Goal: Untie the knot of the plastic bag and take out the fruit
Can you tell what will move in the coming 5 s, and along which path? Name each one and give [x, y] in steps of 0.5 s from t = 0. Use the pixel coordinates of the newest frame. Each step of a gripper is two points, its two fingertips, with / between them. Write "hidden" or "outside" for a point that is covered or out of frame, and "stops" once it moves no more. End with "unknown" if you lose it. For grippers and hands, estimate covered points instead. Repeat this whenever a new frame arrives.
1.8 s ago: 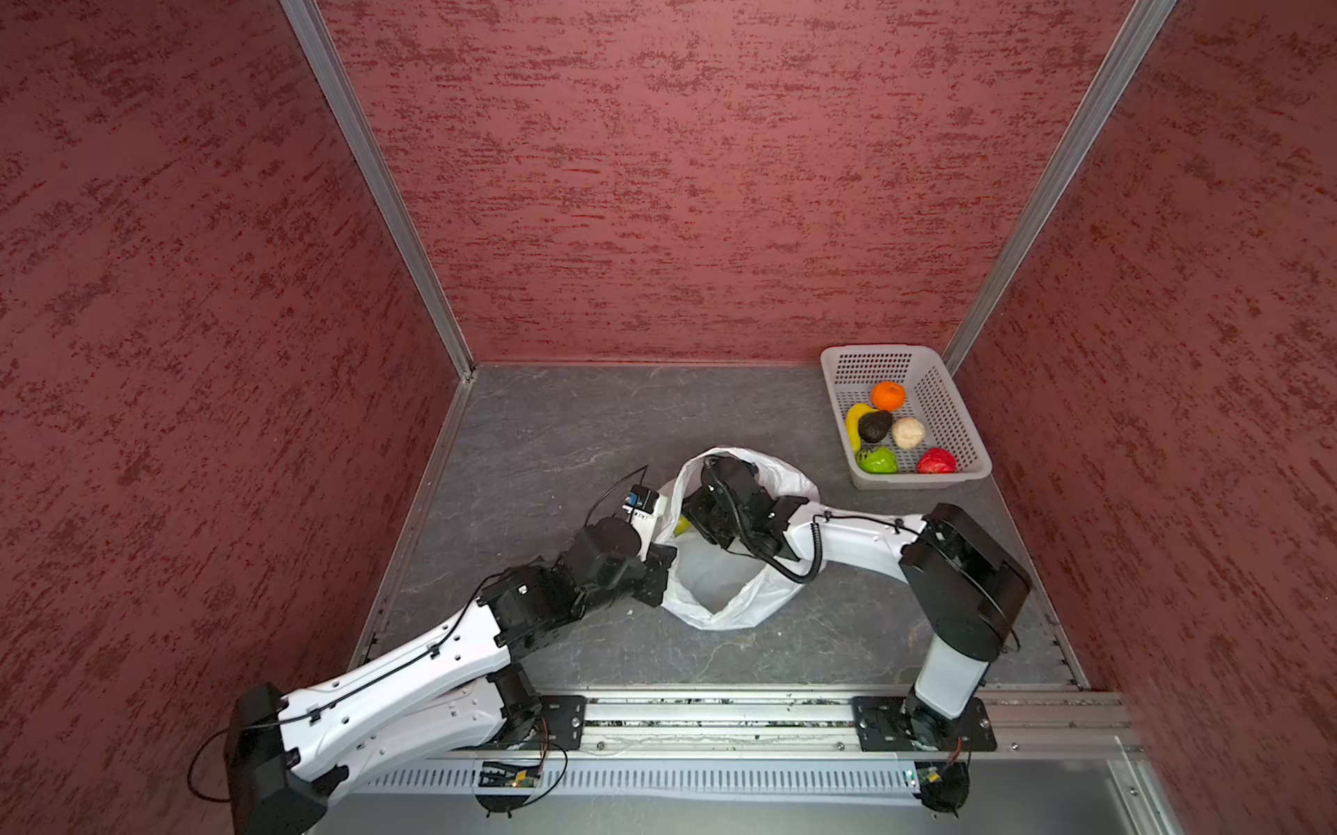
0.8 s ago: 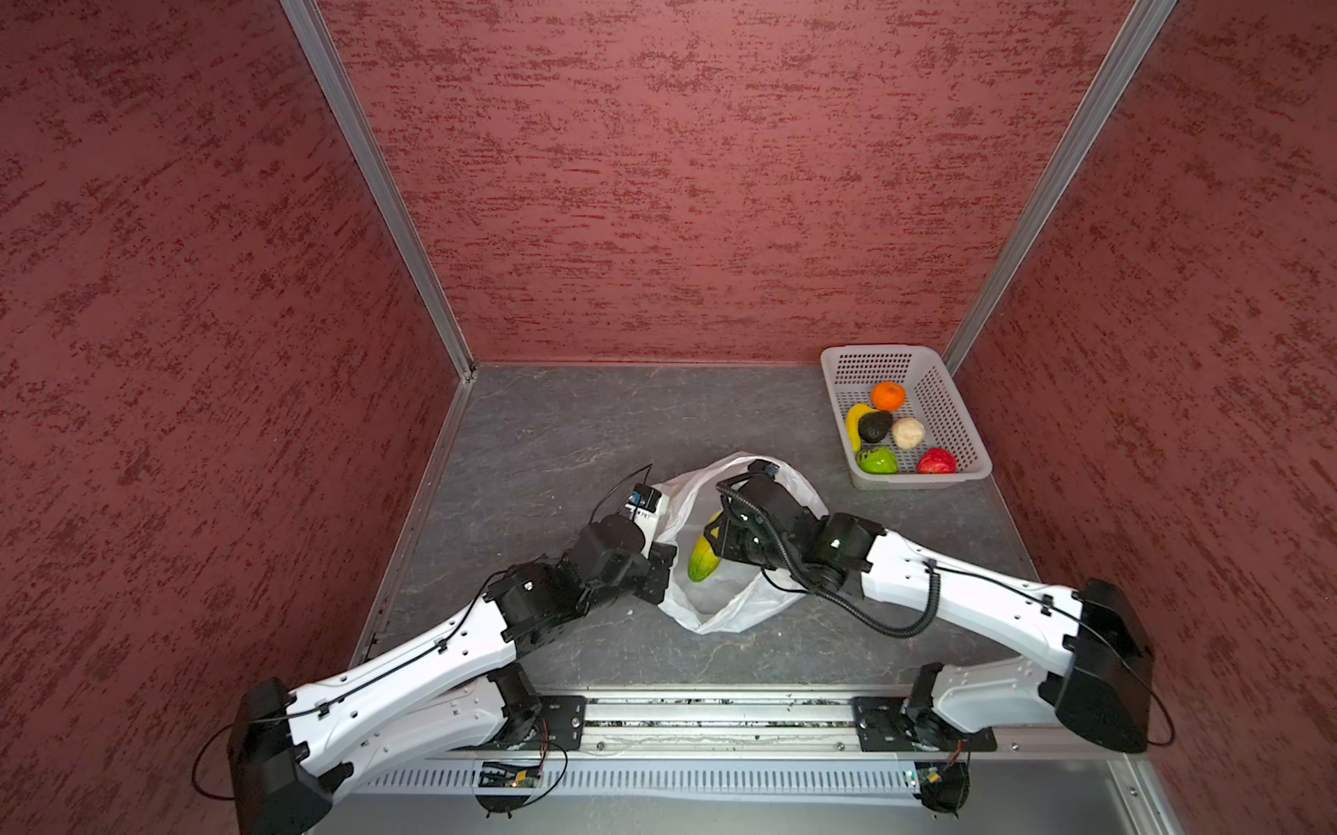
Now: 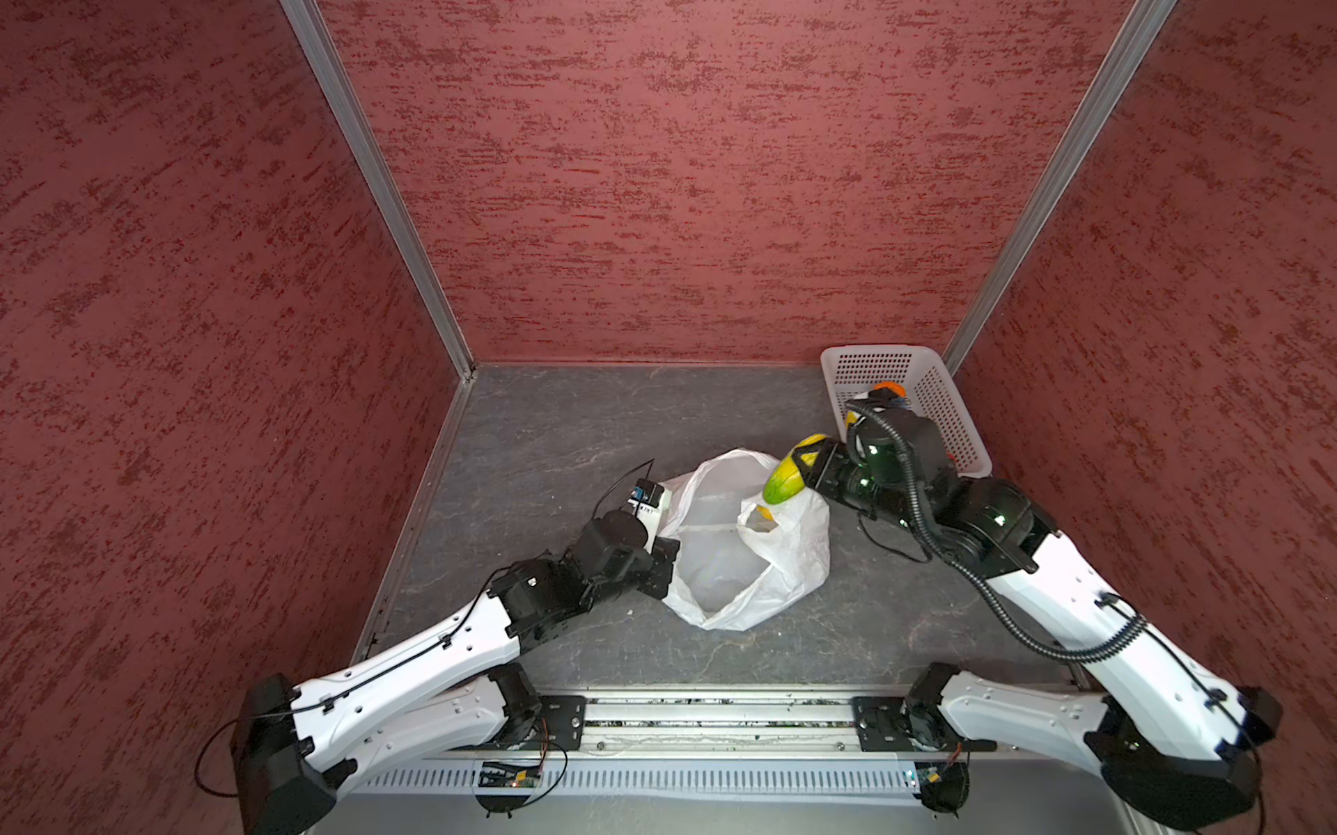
white plastic bag: [744, 539] [747, 540] [748, 542] [748, 543] [748, 543] [748, 543] [748, 543] [748, 542] [749, 541] [739, 531] [725, 516]
yellow-green mango: [794, 470] [869, 440] [897, 415] [884, 402] stops
small yellow lemon: [765, 516] [769, 516] [771, 517] [771, 518] [771, 518] [771, 518] [771, 518] [770, 513] [774, 506] [752, 499] [728, 482]
robot's left gripper: [678, 545]/[679, 545] [682, 548]/[683, 548] [682, 549]/[682, 549] [681, 555]/[682, 555] [681, 554]/[682, 554] [681, 553]/[682, 553] [682, 553]/[683, 553] [683, 551]/[684, 551] [683, 552]/[684, 552] [660, 549]/[693, 561] [661, 513]/[714, 540]
robot's right gripper: [796, 453]/[815, 462] [901, 405]/[918, 420] [914, 402]/[926, 417] [900, 379]/[914, 396] [894, 377]/[918, 401] [849, 406]/[884, 427] [817, 475]/[859, 484] [783, 522]/[829, 523] [804, 492]/[816, 493] [807, 494]/[808, 493] [781, 475]/[782, 475]

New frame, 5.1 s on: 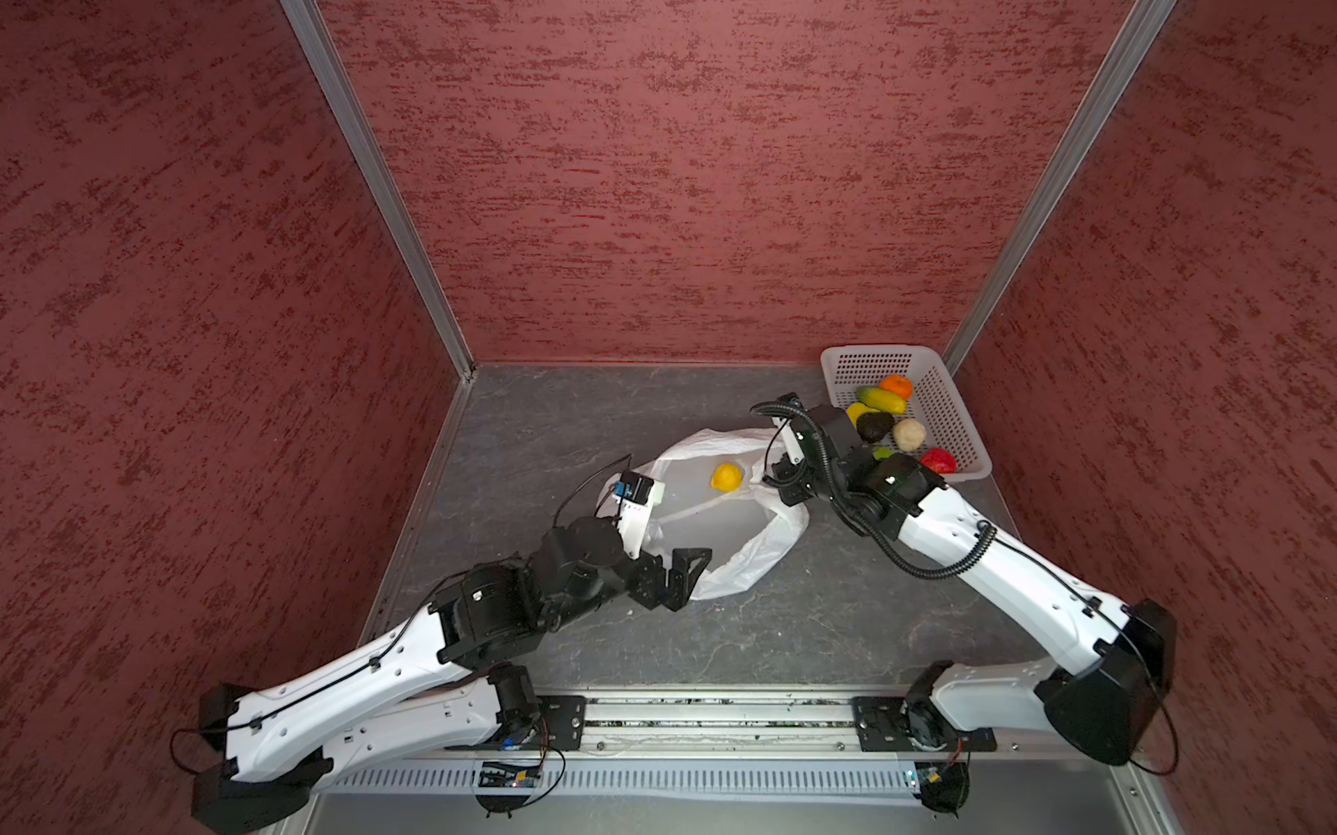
white plastic bag: [723, 514] [712, 518] [698, 508] [697, 504] [700, 513] [697, 524] [688, 530] [679, 536] [672, 544] stops
small yellow lemon: [727, 476] [737, 491] [733, 489] [734, 487] [736, 483] [734, 476] [714, 476] [685, 511] [665, 531] stops
robot's left gripper: [658, 529]/[710, 555] [631, 551]/[676, 564] [605, 537]/[658, 537] [595, 510]/[649, 519] [656, 524]/[700, 519] [657, 488]/[713, 501] [672, 466]/[726, 487] [695, 470]/[696, 471] [683, 477]/[684, 477] [676, 474]/[677, 474] [670, 486]/[671, 486]
robot's right gripper: [783, 462]/[784, 462] [804, 454]/[806, 454] [807, 456]/[808, 455] [814, 456]/[815, 456] [801, 458]/[802, 458] [788, 459]/[788, 459] [758, 448]/[759, 447] [738, 453]/[751, 444] [728, 488]/[755, 470] [660, 554]/[687, 540] [674, 556]/[708, 551]

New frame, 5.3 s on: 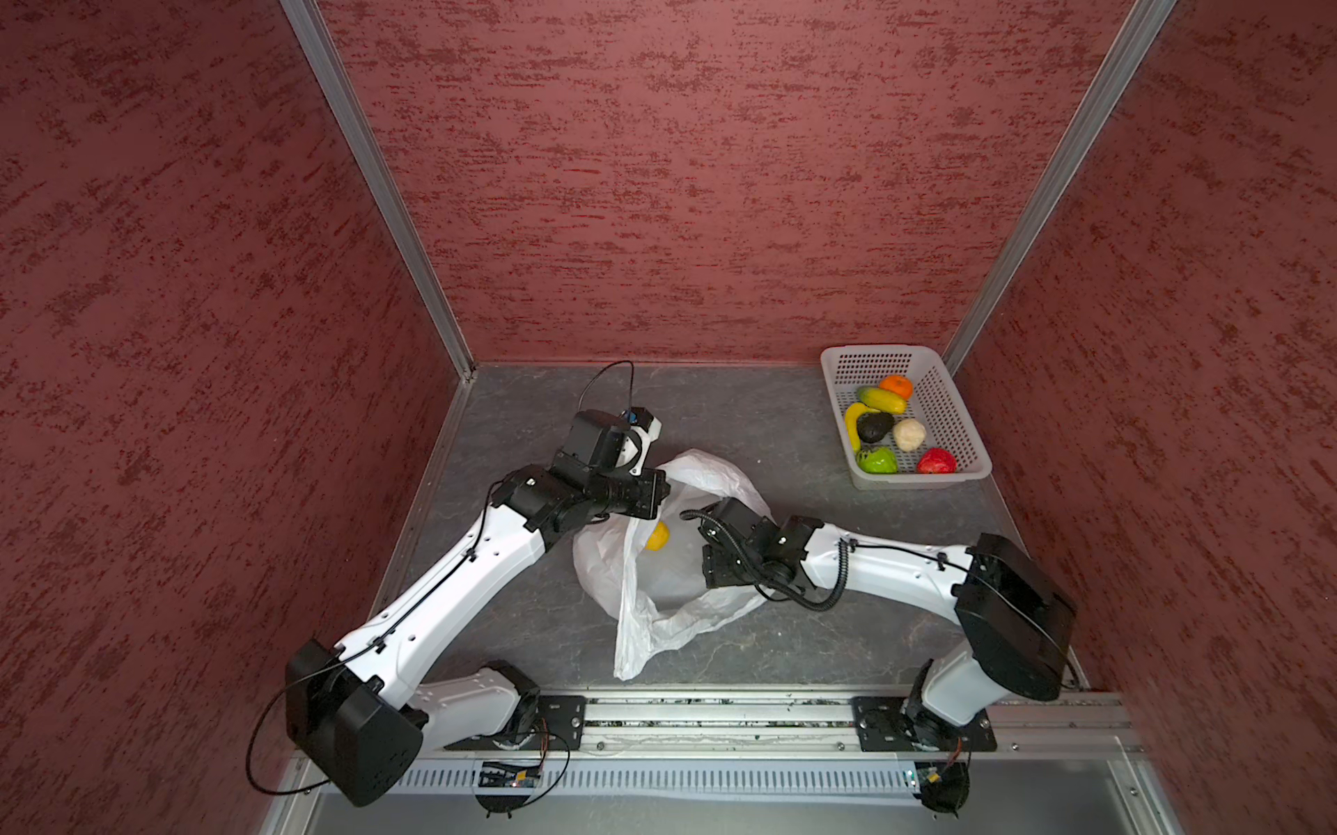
white plastic bag: [668, 555] [680, 555] [692, 555] [704, 555] [720, 548] [750, 543] [754, 545] [765, 552] [776, 562] [779, 575] [769, 582]
robot's left gripper: [668, 490]/[669, 490] [685, 531]/[686, 531] [696, 522]/[697, 522] [700, 516]/[700, 517] [697, 520]/[698, 520] [702, 533]/[702, 533] [699, 495]/[733, 500] [713, 550]/[755, 550] [718, 579]/[720, 579] [712, 597]/[713, 598] [713, 622]/[714, 623]
robot's right gripper: [704, 569]/[742, 566] [754, 572]/[794, 570] [697, 545]/[739, 547] [677, 548]/[722, 551] [683, 531]/[720, 538] [741, 525]/[780, 539] [742, 528]/[784, 542] [751, 530]/[791, 552] [758, 534]/[798, 558] [750, 548]/[792, 568] [737, 565]/[780, 580]

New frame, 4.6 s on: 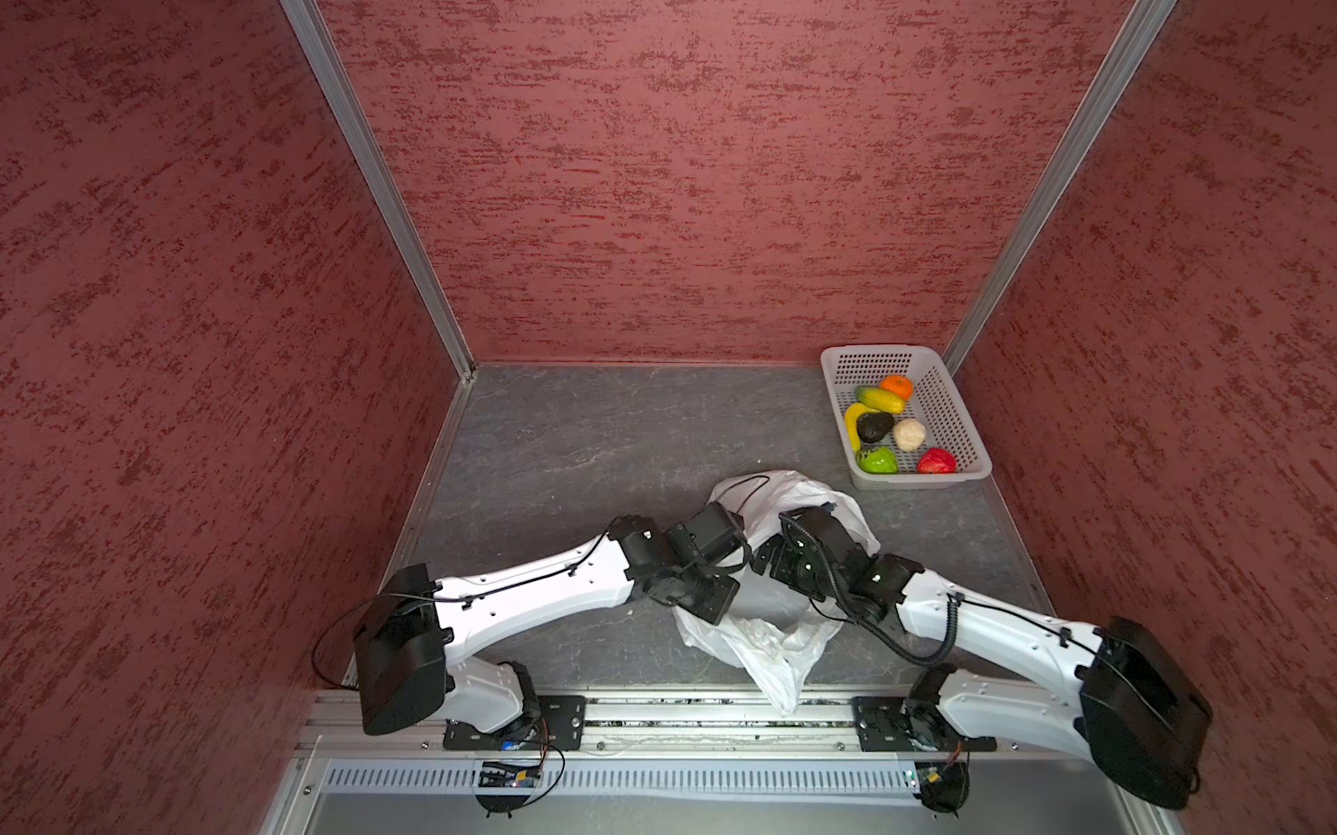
white plastic bag: [779, 578] [767, 582] [762, 582] [756, 574] [744, 553] [742, 558] [750, 568] [758, 563] [759, 555] [744, 543] [732, 530]
small yellow lemon: hidden hidden hidden hidden hidden [683, 545] [720, 555] hidden [714, 547] hidden [729, 511]
robot's left gripper: [720, 604]/[721, 604] [712, 618]/[712, 619] [685, 583]/[686, 584] [693, 567]/[694, 568] [699, 549]/[700, 550] [666, 547]/[667, 548] [658, 566]/[659, 567] [675, 571]/[676, 572] [676, 572]/[677, 572] [671, 567]/[672, 567] [654, 527]/[655, 528]
robot's right gripper: [746, 551]/[787, 570] [731, 572]/[774, 583] [706, 635]/[752, 631] [737, 567]/[780, 583] [702, 540]/[741, 558] [728, 549]/[773, 568] [773, 579]/[824, 597] [716, 538]/[764, 550] [702, 540]/[744, 549] [702, 535]/[720, 539] [701, 531]/[720, 533]

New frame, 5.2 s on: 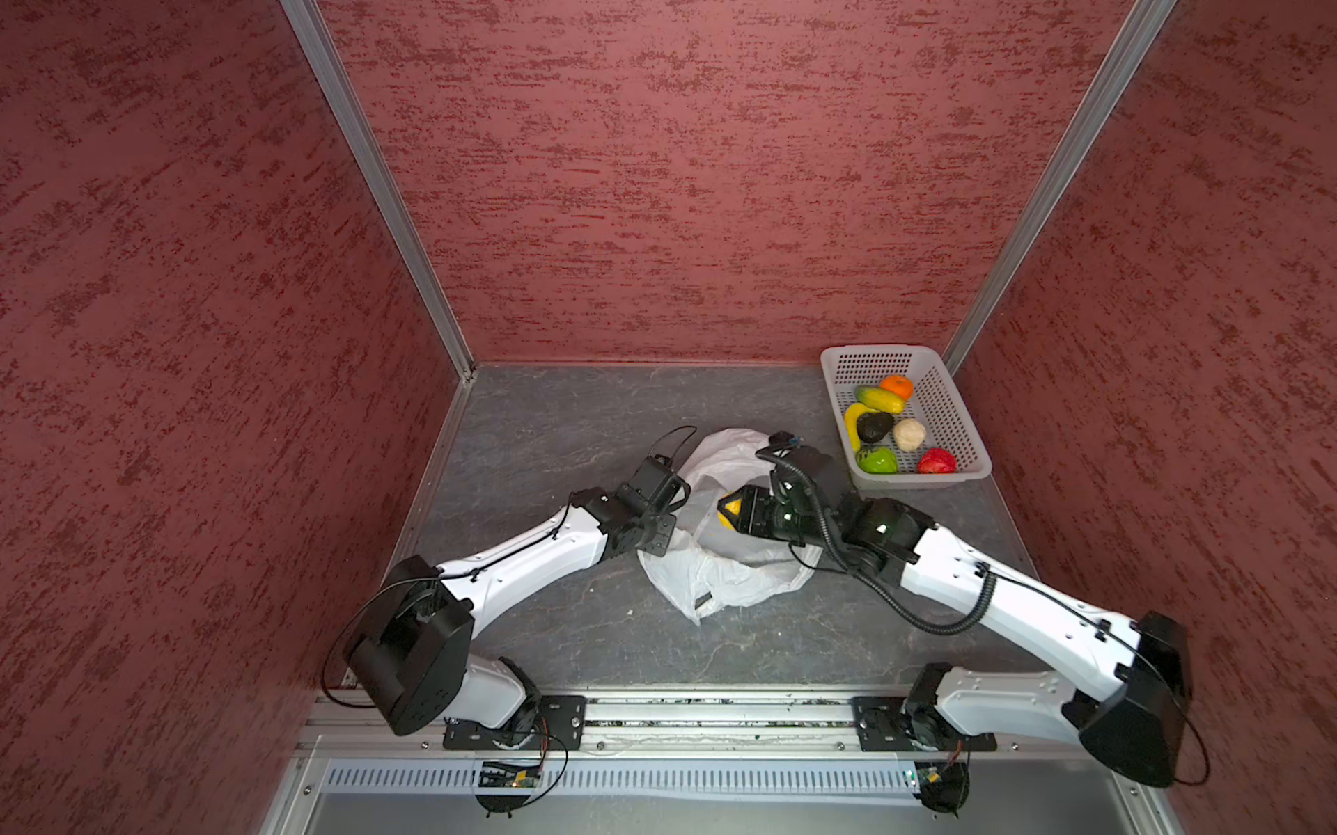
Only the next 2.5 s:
small yellow lemon: [729, 511] [862, 445] [871, 433] [861, 436] stops
robot's left gripper: [651, 526]/[652, 526] [651, 517]/[653, 518] [643, 502]/[694, 517] [607, 498]/[660, 510] [524, 487]/[578, 484] [519, 478]/[568, 476]
robot's right gripper: [721, 504]/[740, 508] [866, 427]/[883, 441] [869, 402]/[899, 421] [872, 413]/[918, 435] [867, 461]/[917, 469] [868, 459]/[918, 466]

